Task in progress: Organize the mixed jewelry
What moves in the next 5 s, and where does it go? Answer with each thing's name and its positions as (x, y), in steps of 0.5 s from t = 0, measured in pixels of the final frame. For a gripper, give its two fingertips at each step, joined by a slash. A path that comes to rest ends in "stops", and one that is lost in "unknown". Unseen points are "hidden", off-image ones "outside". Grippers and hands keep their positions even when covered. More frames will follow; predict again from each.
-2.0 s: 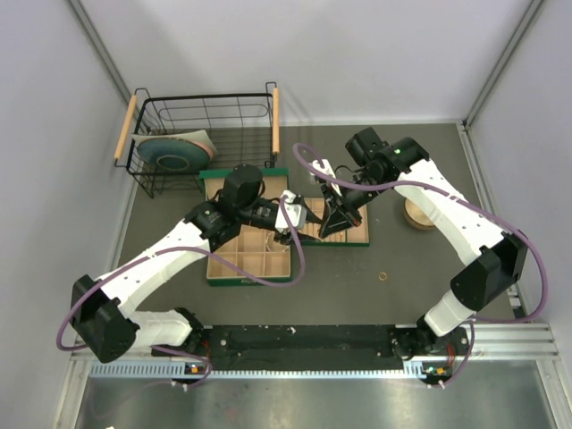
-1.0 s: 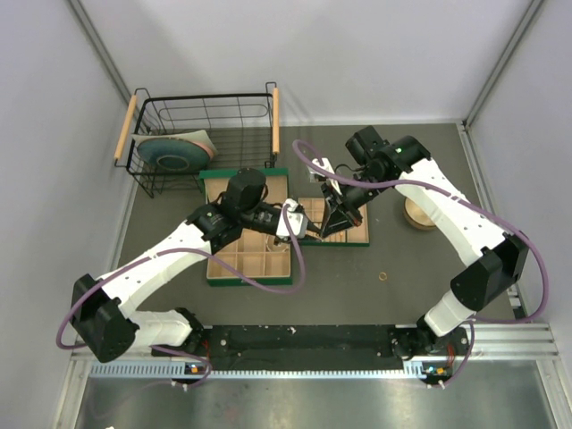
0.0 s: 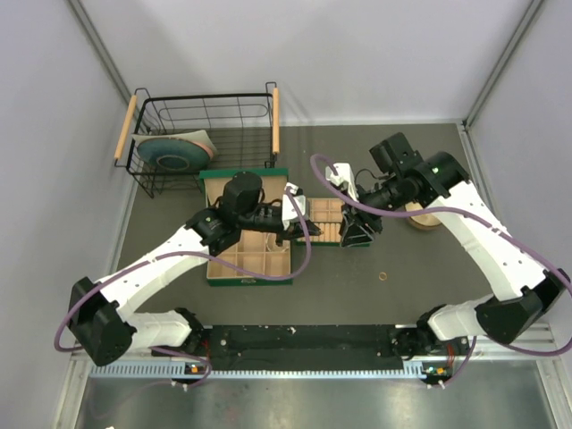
small gold ring: (323, 232) (328, 231) (328, 229) (328, 227) (329, 227) (329, 227) (331, 226) (339, 225) (335, 224) (334, 227) (337, 232)
robot's left gripper: (321, 233)/(321, 233) (327, 233)/(327, 233) (327, 230)/(327, 230) (327, 229)/(327, 229) (328, 228)/(328, 228) (328, 229)/(328, 229) (312, 208)/(314, 219) (259, 176)/(268, 185) (232, 169)/(243, 173) (225, 171)/(235, 174) (225, 171)/(234, 174)
robot's right gripper: (340, 244)/(340, 235) (333, 233)/(334, 224) (332, 230)/(333, 223) (331, 232)/(332, 225) (328, 230)/(329, 228) (329, 229)/(329, 229) (332, 223)/(332, 223) (333, 217)/(333, 217) (330, 221)/(330, 221) (333, 225)/(333, 225) (335, 230)/(335, 230)

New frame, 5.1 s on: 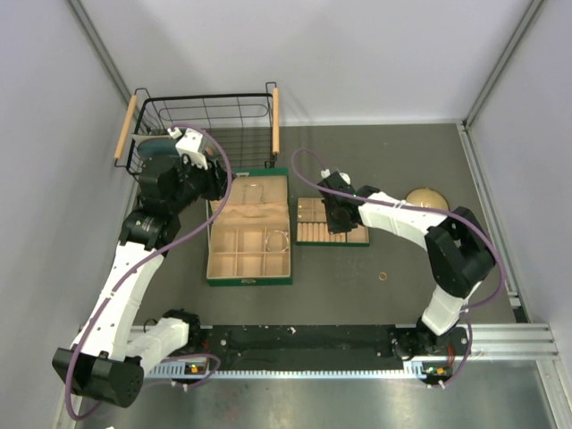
robot's left gripper: (225, 171)/(234, 174) (225, 171)/(234, 174) (225, 171)/(234, 174) (226, 173)/(234, 175) (227, 173)/(235, 176) (228, 174)/(236, 176) (232, 175)/(240, 179) (246, 195)/(253, 202) (245, 200)/(253, 208) stops
robot's right gripper: (335, 231)/(335, 231) (338, 230)/(338, 230) (338, 231)/(338, 231) (336, 233)/(336, 233) (335, 233)/(336, 233) (331, 229)/(335, 228) (337, 214)/(343, 213) (372, 252)/(376, 246) (376, 274)/(379, 269) (377, 279)/(380, 274) (378, 279)/(380, 275)

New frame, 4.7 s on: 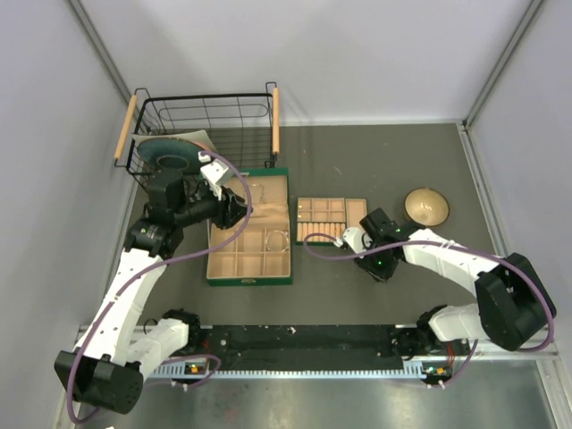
robot's left gripper: (245, 201)/(252, 208) (245, 201)/(252, 208) (245, 202)/(252, 210) (249, 202)/(256, 211) (259, 209)/(264, 216) (281, 190)/(284, 199) (293, 177)/(295, 190) (296, 173)/(297, 181) (298, 174)/(298, 177) stops
robot's right gripper: (377, 279)/(380, 274) (378, 278)/(380, 274) (379, 275)/(379, 275) (357, 263)/(357, 263) (338, 234)/(338, 234) (305, 174)/(305, 174) (297, 166)/(297, 166) (297, 171)/(297, 171) (297, 171)/(297, 171) (297, 171)/(297, 171) (299, 175)/(301, 168)

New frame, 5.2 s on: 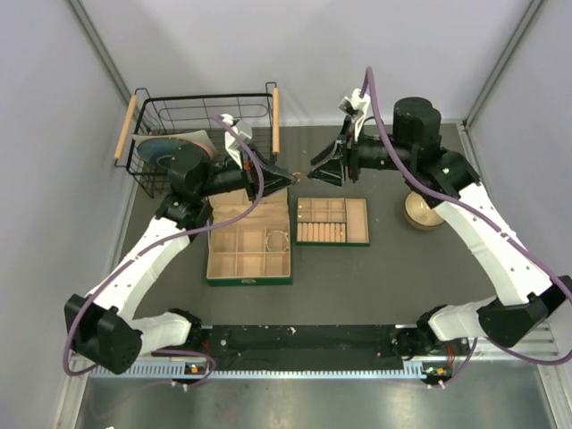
small gold ring: (298, 176) (297, 191) (297, 199) (297, 201) (299, 198) hidden hidden hidden hidden hidden hidden
robot's left gripper: (297, 179)/(297, 179) (297, 196)/(297, 196) (296, 201)/(296, 201) (297, 203)/(297, 203) (297, 203)/(297, 203) (259, 173)/(274, 188) (230, 165)/(251, 175) (227, 169)/(247, 177) stops
robot's right gripper: (306, 173)/(311, 162) (303, 186)/(306, 175) (298, 195)/(300, 188) (295, 199)/(296, 195) (296, 199)/(296, 199) (311, 180)/(311, 180) (321, 209)/(321, 209) (320, 216)/(320, 216) (323, 221)/(323, 221) (325, 226)/(325, 226) (326, 227)/(326, 227)

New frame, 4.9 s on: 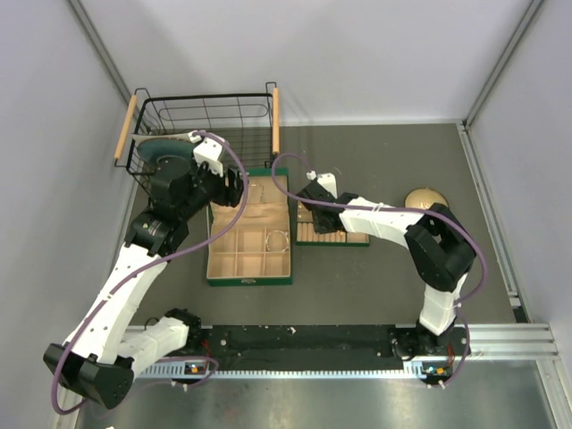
robot's left gripper: (227, 172)/(247, 180) (228, 171)/(247, 180) (228, 172)/(247, 180) (227, 171)/(246, 180) (249, 203)/(262, 216) (270, 226)/(279, 239) (273, 230)/(281, 242) (273, 230)/(281, 241) (271, 235)/(279, 247) (270, 230)/(279, 243) (266, 217)/(277, 234)
robot's right gripper: (326, 226)/(326, 226) (325, 228)/(325, 228) (324, 228)/(325, 228) (319, 223)/(327, 221) (350, 197)/(357, 196) (368, 212)/(378, 209) (367, 216)/(375, 213) (368, 215)/(376, 213) (368, 215)/(376, 213) (368, 215)/(375, 213) (365, 222)/(371, 220)

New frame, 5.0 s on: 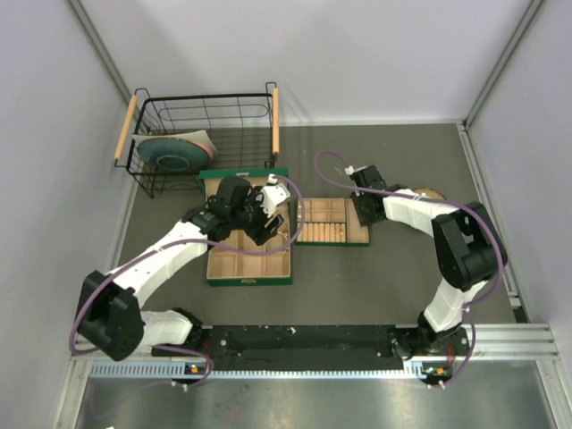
small gold ring: (338, 234) (345, 234) (352, 231) (354, 238) (348, 244) (338, 247) (324, 246) (308, 245) (297, 242) (288, 245) (286, 247)
small gold ring: (321, 233) (328, 236) (334, 235) (335, 243) (329, 251) (319, 254) (305, 253) (289, 251) (279, 247) (270, 249) (268, 252)
small green jewelry tray with beige compartments: (333, 222) (338, 223) (343, 220) (343, 228) (336, 234) (326, 237) (311, 238) (297, 237) (287, 234) (279, 236) (277, 238)
large green jewelry box with lid: (248, 227) (248, 227) (248, 227) (248, 227) (250, 227) (268, 223) stops
robot's left gripper: (265, 216)/(276, 233) (216, 201)/(234, 215) (166, 220)/(185, 229) (176, 244)/(190, 256) (197, 248)/(209, 261) (222, 247)/(232, 261) (222, 235)/(234, 250) (213, 226)/(227, 241) stops
robot's right gripper: (365, 222)/(370, 220) (367, 217)/(367, 217) (378, 205)/(378, 205) (379, 214)/(379, 214) (369, 220)/(369, 220) (359, 220)/(359, 220) (346, 221)/(346, 221) (329, 218)/(329, 218) (321, 221)/(321, 221) (315, 223)/(315, 223) (312, 226)/(312, 226)

